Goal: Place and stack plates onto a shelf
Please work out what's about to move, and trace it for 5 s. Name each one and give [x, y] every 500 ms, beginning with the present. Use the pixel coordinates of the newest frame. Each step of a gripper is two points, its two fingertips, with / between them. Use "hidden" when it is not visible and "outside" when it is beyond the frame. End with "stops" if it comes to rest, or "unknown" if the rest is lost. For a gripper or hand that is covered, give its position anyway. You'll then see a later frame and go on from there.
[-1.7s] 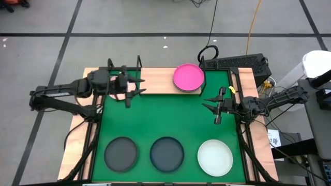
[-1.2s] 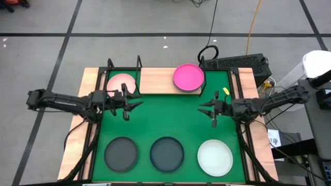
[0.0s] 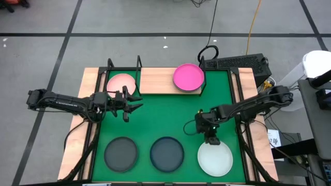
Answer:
white plate: [215, 158] [211, 156] [203, 148] [181, 113] [159, 79] [155, 79] [155, 88] [156, 97] [157, 107] [157, 110] [158, 110]
robot's right gripper: [205, 144]/[204, 141] [204, 144]/[204, 141] [199, 136]/[199, 136] [177, 82]/[177, 82] [168, 63]/[168, 63] [166, 65]/[166, 65] [166, 68]/[166, 67] [165, 67]/[165, 67] [158, 80]/[158, 79] [167, 117]/[164, 112] [171, 118]/[169, 113]

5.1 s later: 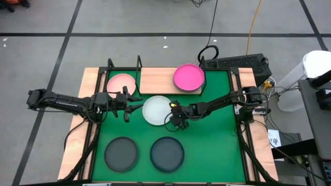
white plate: [158, 110] [161, 108] [159, 95] [156, 82] [155, 75] [155, 74] [158, 74] stops
robot's left gripper: [143, 100]/[143, 105] [143, 100]/[143, 105] [143, 100]/[144, 104] [143, 99]/[144, 104] [143, 99]/[143, 104] [143, 99]/[144, 104] [143, 99]/[143, 104] [143, 99]/[143, 104] [143, 99]/[144, 104] [135, 95]/[138, 98] [130, 96]/[133, 99]
robot's right gripper: [170, 118]/[169, 114] [171, 119]/[171, 119] [161, 101]/[161, 101] [159, 85]/[159, 85] [158, 90]/[158, 90] [159, 88]/[159, 88] [161, 88]/[161, 88] [160, 90]/[160, 88] [162, 92]/[162, 89] [183, 95]/[183, 92] [193, 99]/[193, 96]

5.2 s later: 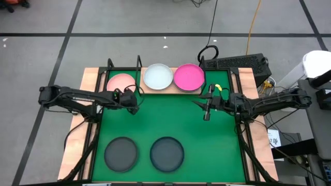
light pink plate: [121, 86] [121, 86] [121, 86] [121, 86] [114, 80] [144, 55] [156, 63] [159, 71] [158, 74] stops
robot's left gripper: [130, 99]/[133, 102] [129, 98]/[132, 101] [127, 97]/[130, 100] [127, 98]/[128, 99] [126, 90]/[126, 91] [151, 71]/[151, 71] [161, 75]/[161, 76] [161, 82]/[162, 83] [161, 81]/[162, 85] [151, 86]/[153, 91] [144, 97]/[145, 101]
robot's right gripper: [192, 100]/[193, 97] [193, 99]/[193, 96] [192, 99]/[193, 96] [192, 99]/[193, 96] [193, 99]/[193, 96] [193, 99]/[193, 96] [193, 99]/[194, 95] [193, 99]/[194, 95] [193, 99]/[194, 95] [192, 101]/[193, 98] [184, 112]/[184, 109]

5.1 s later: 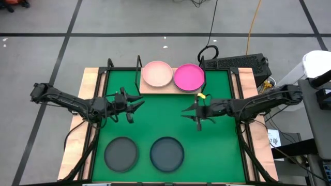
dark blue plate: [167, 154] [167, 154] [167, 154] [167, 154] [167, 155] [166, 155] [162, 137] [159, 101] [158, 84] [156, 73] [157, 72]
robot's right gripper: [181, 115]/[181, 112] [177, 137]/[175, 134] [184, 144]/[181, 141] [182, 144]/[178, 142] [182, 149]/[178, 147] [180, 153]/[177, 151] [175, 143]/[175, 143] [169, 112]/[169, 112] [165, 83]/[165, 83] stops

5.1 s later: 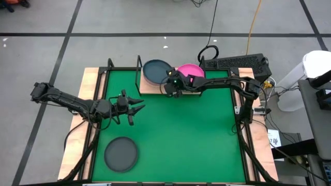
dark gray plate: [121, 154] [121, 154] [121, 154] [121, 154] [121, 154] [121, 154] [123, 154] [135, 151] [159, 123] [160, 77] [158, 69]
robot's left gripper: [144, 101]/[145, 105] [144, 101]/[145, 105] [144, 101]/[145, 105] [144, 102]/[145, 106] [137, 118]/[139, 121] [130, 135]/[130, 139] [129, 137]/[129, 141] [134, 138]/[134, 138] [155, 110]/[155, 111] [150, 65]/[150, 65] [148, 61]/[149, 61]
robot's right gripper: [166, 82]/[166, 81] [166, 81]/[166, 80] [166, 82]/[165, 79] [165, 83]/[165, 79] [170, 97]/[170, 93] [177, 110]/[178, 105] [180, 109]/[180, 104] stops

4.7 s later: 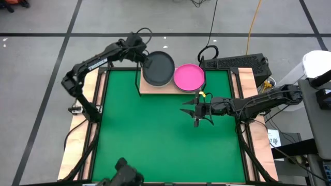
robot's left gripper: [147, 59]/[147, 60] [148, 63]/[149, 63] [147, 60]/[150, 62] [146, 69]/[147, 71] [138, 92]/[138, 95] [136, 100]/[136, 102] stops
robot's right gripper: [180, 109]/[180, 104] [180, 109]/[180, 104] [180, 109]/[180, 104] [189, 103]/[189, 99] [209, 96]/[210, 92] [208, 100]/[209, 96] [205, 103]/[206, 99] stops

